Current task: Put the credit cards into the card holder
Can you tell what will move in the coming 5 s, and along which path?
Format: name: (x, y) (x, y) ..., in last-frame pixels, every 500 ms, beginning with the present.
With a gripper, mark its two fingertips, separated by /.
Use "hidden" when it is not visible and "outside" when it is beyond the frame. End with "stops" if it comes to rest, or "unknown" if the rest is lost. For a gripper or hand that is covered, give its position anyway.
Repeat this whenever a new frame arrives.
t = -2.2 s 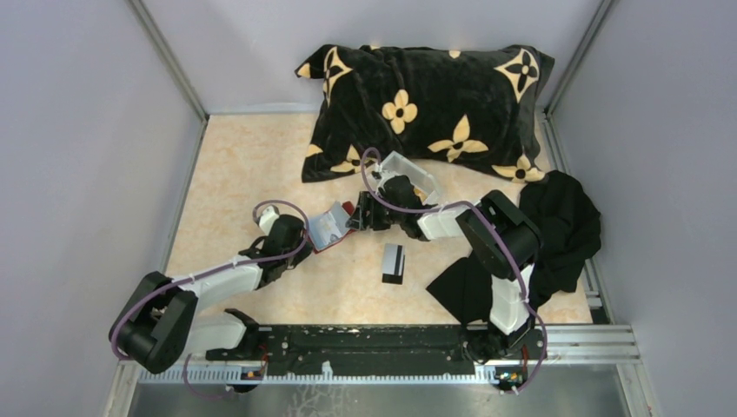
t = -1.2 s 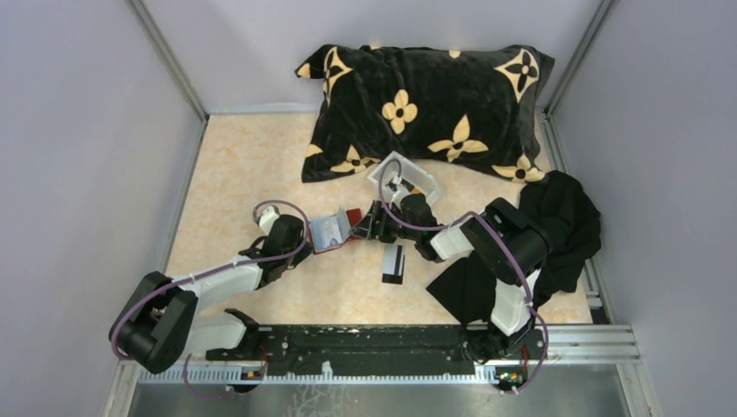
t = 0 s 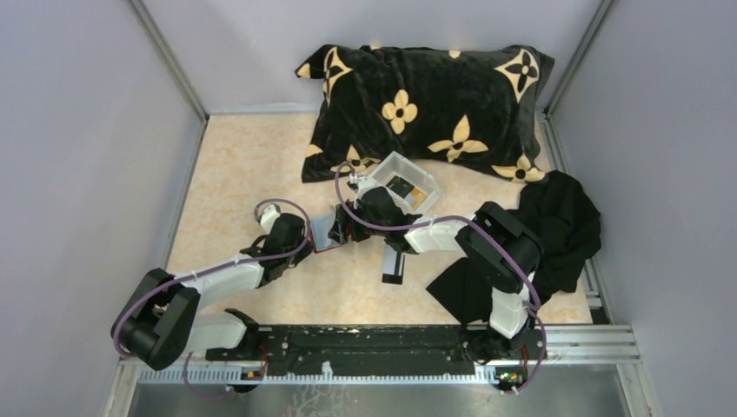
red card holder: (332, 229) (332, 230) (333, 231) (335, 232) (344, 235) (348, 237) (349, 233) (349, 232) stops
robot's left gripper: (311, 244)/(311, 244) (310, 247)/(310, 247) (309, 248)/(309, 248) (307, 248)/(313, 244) (317, 239)/(322, 235) (321, 244)/(326, 240) (329, 255)/(335, 250) (330, 249)/(338, 243) (330, 245)/(339, 240) (332, 240)/(342, 236) (344, 231)/(353, 227)
robot's right gripper: (329, 234)/(346, 228) (340, 234)/(355, 228) (347, 228)/(347, 228) (352, 228)/(352, 228) (363, 233)/(363, 233) stops

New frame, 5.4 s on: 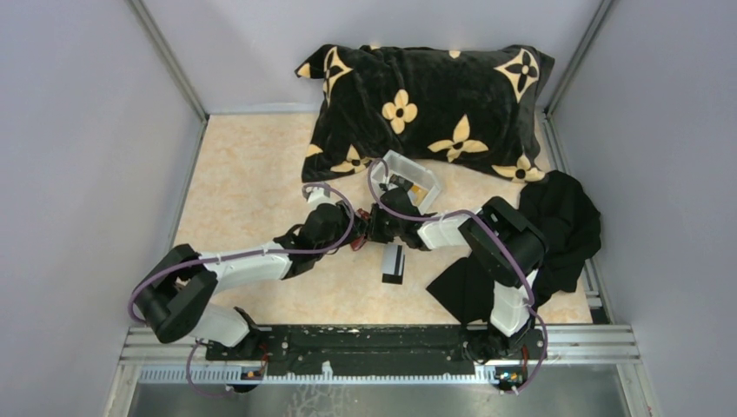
robot's left gripper: (357, 226)/(366, 222) (354, 226)/(364, 222) (361, 226)/(370, 222) (365, 230)/(374, 226) (366, 234)/(375, 230) (367, 240)/(377, 237) stops
robot's right gripper: (358, 237)/(359, 237) (352, 238)/(359, 240) (361, 237)/(370, 238) (369, 237)/(379, 238) (381, 239)/(391, 241) (391, 242)/(402, 244) (397, 240)/(408, 241) (385, 221)/(396, 221) (384, 221)/(393, 221) stops

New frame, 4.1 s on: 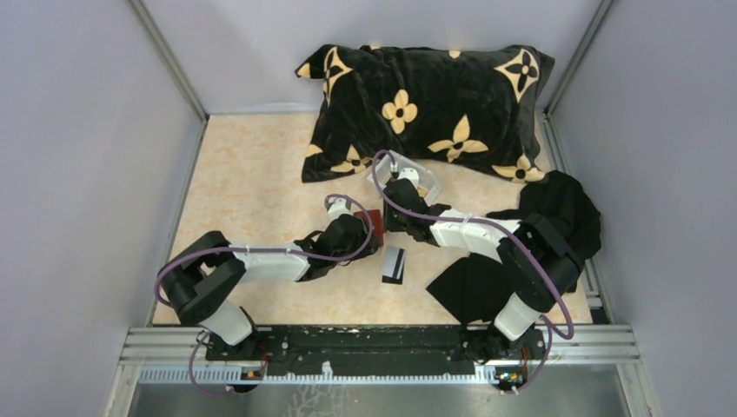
robot's left gripper: (370, 244)/(380, 241) (370, 244)/(380, 241) (370, 244)/(380, 241) (366, 236)/(379, 232) (356, 223)/(358, 223) (345, 231)/(345, 231) (345, 231)/(345, 231) (349, 231)/(349, 231) stops
robot's right gripper: (384, 220)/(392, 219) (384, 221)/(390, 221) (387, 222)/(387, 221) (386, 220)/(386, 220) (384, 219)/(384, 219) (380, 220)/(380, 220) (376, 221)/(376, 221) (372, 221)/(373, 221) stops

